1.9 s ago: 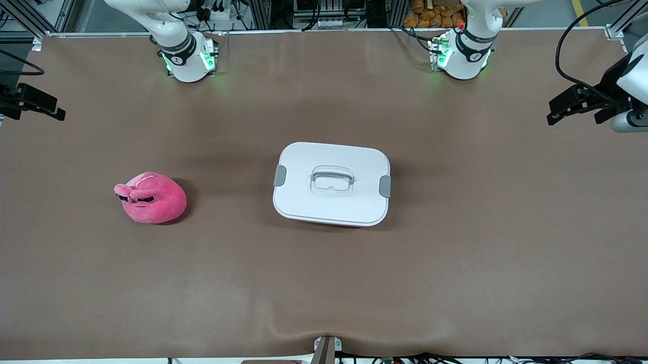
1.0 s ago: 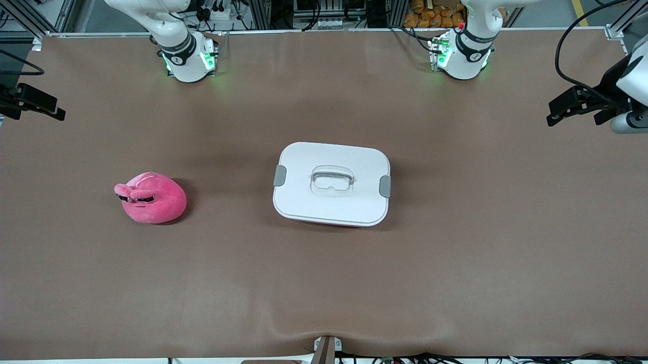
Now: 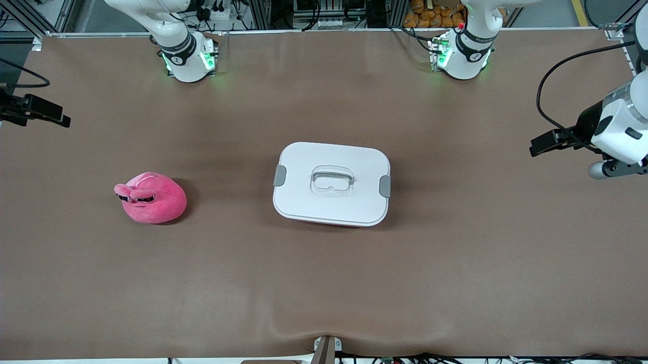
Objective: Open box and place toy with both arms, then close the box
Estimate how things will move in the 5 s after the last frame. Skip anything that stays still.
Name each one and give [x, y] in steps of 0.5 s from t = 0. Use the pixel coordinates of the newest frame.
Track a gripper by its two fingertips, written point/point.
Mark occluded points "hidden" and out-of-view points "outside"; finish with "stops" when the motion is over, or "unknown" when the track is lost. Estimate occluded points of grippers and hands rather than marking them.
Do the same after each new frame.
robot's left gripper: [533, 152]/[573, 146] [508, 168]/[542, 153] [477, 176]/[505, 152] [447, 180]/[468, 151] [418, 184]/[431, 152] [386, 186]/[394, 154] [364, 190]/[367, 159] [345, 192]/[345, 162] [335, 193]/[335, 164] [330, 194]/[330, 167] [327, 191]/[327, 171]
robot's right gripper: [27, 121]/[67, 122] [41, 134]/[78, 135] [52, 142]/[88, 144] [61, 149]/[96, 150] [77, 162]/[111, 162] [96, 169]/[130, 167] [111, 191]/[141, 180] [117, 202]/[142, 181] [132, 209]/[146, 181] [140, 205]/[151, 178] [144, 201]/[151, 184]

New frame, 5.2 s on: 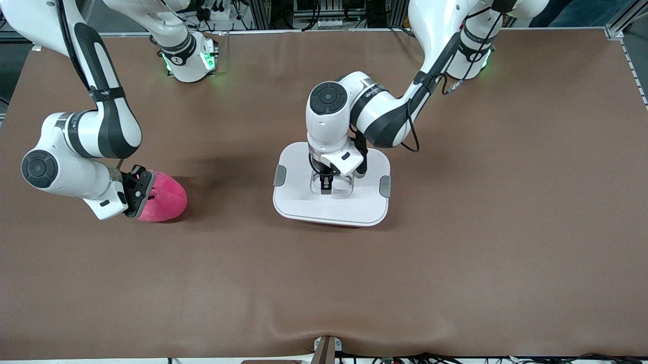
pink plush toy: [155, 196] [153, 199] [137, 219] [152, 227] [162, 223] [163, 218] [168, 215] [179, 206] [189, 199] [221, 190] [270, 183]
white box lid with grey handle: [332, 183] [332, 183] [332, 183] [332, 183] [332, 183] [332, 186] [332, 186] [331, 185] [337, 183] [373, 192] [413, 209]
robot's left gripper: [326, 191]/[326, 172] [329, 192]/[329, 173] [330, 188]/[330, 177] [331, 184]/[331, 178] [332, 183]/[331, 179] [332, 182]/[331, 180] [331, 182]/[331, 180] [330, 180]/[330, 178] [333, 176]/[333, 173] [373, 188]/[373, 186] [417, 207]/[417, 205]
robot's right gripper: [146, 197]/[150, 188] [142, 199]/[143, 196] [119, 216]/[122, 212] [134, 223]/[136, 220] [142, 221]/[145, 217] [145, 215]/[149, 212] [153, 211]/[156, 208] [163, 204]/[167, 202] [177, 196]/[180, 194] [207, 187]/[210, 186] [259, 180]/[263, 179]

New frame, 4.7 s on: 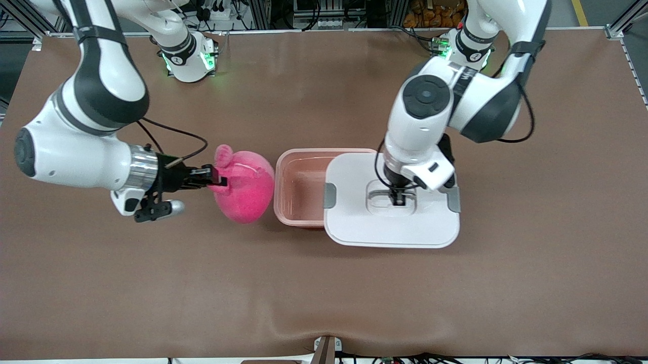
pink plush toy: [243, 185] [285, 182] [300, 182] [304, 180] [307, 183] [309, 186] [309, 189] [319, 192] [332, 191] stops
white box lid with grey handle: [392, 200] [424, 213] [443, 217] [447, 217] stops
robot's left gripper: [391, 196]/[391, 194] [427, 211]/[427, 208] [447, 215]/[446, 212] [450, 215]/[450, 213] stops
robot's right gripper: [223, 183]/[226, 182] [271, 178]/[275, 177] [288, 179]/[291, 178] [295, 177]/[298, 177] [302, 178]/[305, 178] [301, 185]/[304, 185] [297, 192]/[300, 192] [314, 190]/[317, 189] [340, 189]/[343, 188] [350, 190]/[353, 189] [336, 196]/[356, 188]

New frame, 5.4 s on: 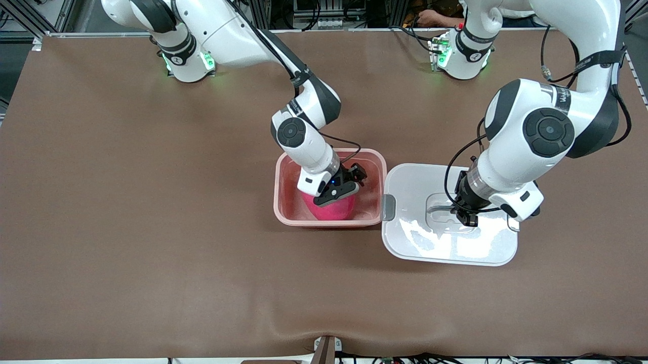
white box lid with grey handle: [451, 214] [450, 214] [450, 214] [450, 213] [449, 213] [436, 208] [396, 196] [370, 195] [345, 193] [332, 188] [329, 186]
robot's left gripper: [454, 213]/[454, 210] [454, 212]/[454, 210] [454, 212]/[454, 210] [454, 212]/[454, 210] [454, 212]/[454, 210] [445, 208]/[444, 205] [400, 193]/[399, 190] [369, 190]/[369, 188] [343, 188]/[343, 186] [333, 185]/[333, 183] [329, 182]/[329, 180]
robot's right gripper: [336, 195]/[361, 184] [350, 198]/[374, 186] [357, 205]/[383, 192] [351, 212]/[378, 199] [313, 230]/[341, 216] [235, 234]/[265, 224] [167, 229]/[195, 220] [104, 205]/[136, 198] [60, 165]/[99, 157] [32, 127]/[73, 124] [37, 122]/[78, 120]

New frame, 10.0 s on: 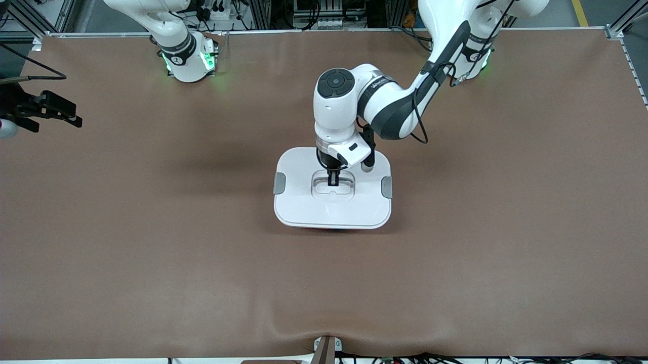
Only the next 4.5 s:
robot's left gripper: [333, 183]/[333, 181] [333, 183]/[333, 181] [332, 183]/[332, 181] [331, 183]/[331, 181] [331, 190]/[331, 174] [333, 188]/[334, 161] [368, 196]/[373, 166] [409, 206]/[421, 175] [439, 211]/[454, 181] [466, 215]/[482, 186]

